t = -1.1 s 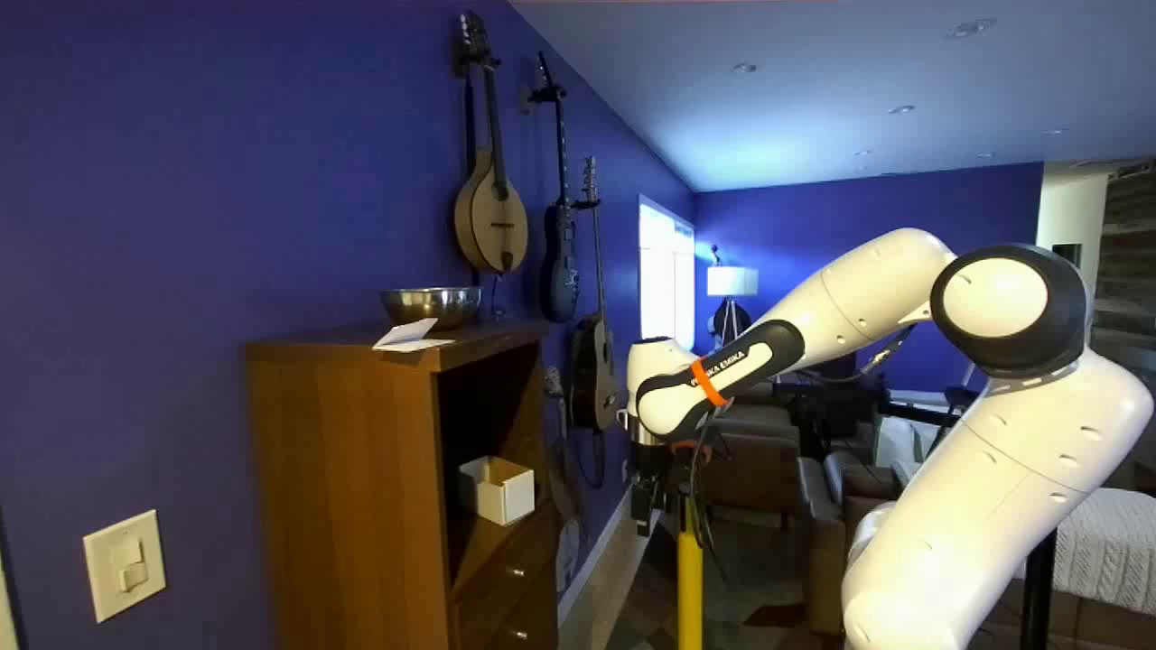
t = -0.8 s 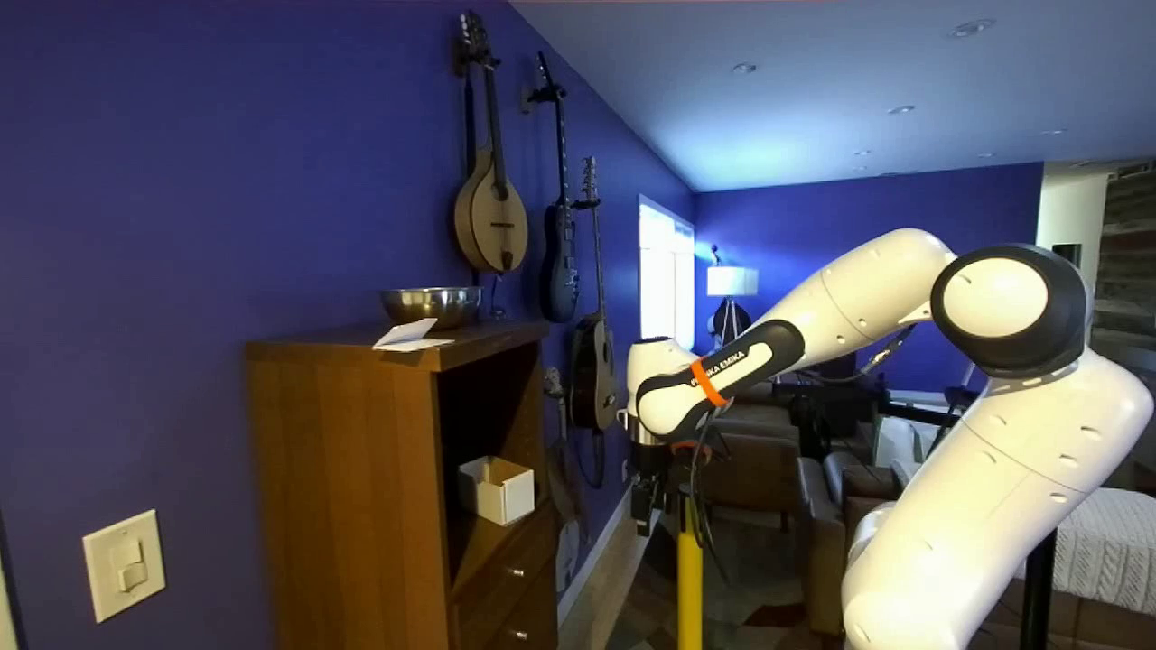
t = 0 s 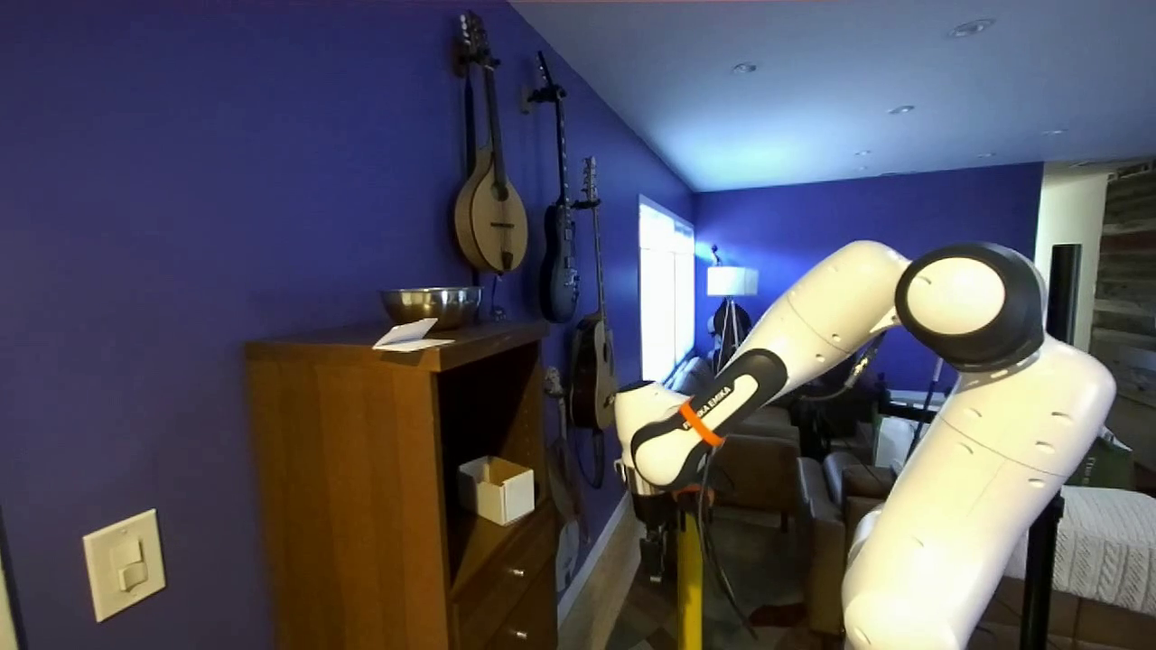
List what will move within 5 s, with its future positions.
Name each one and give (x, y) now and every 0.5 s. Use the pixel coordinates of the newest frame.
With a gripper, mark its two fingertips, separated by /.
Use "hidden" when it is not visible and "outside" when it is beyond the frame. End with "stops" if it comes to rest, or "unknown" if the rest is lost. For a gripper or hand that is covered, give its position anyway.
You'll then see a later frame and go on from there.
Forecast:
gripper: (673, 558)/(661, 588) (684, 647)/outside outside outside outside outside outside outside outside outside outside

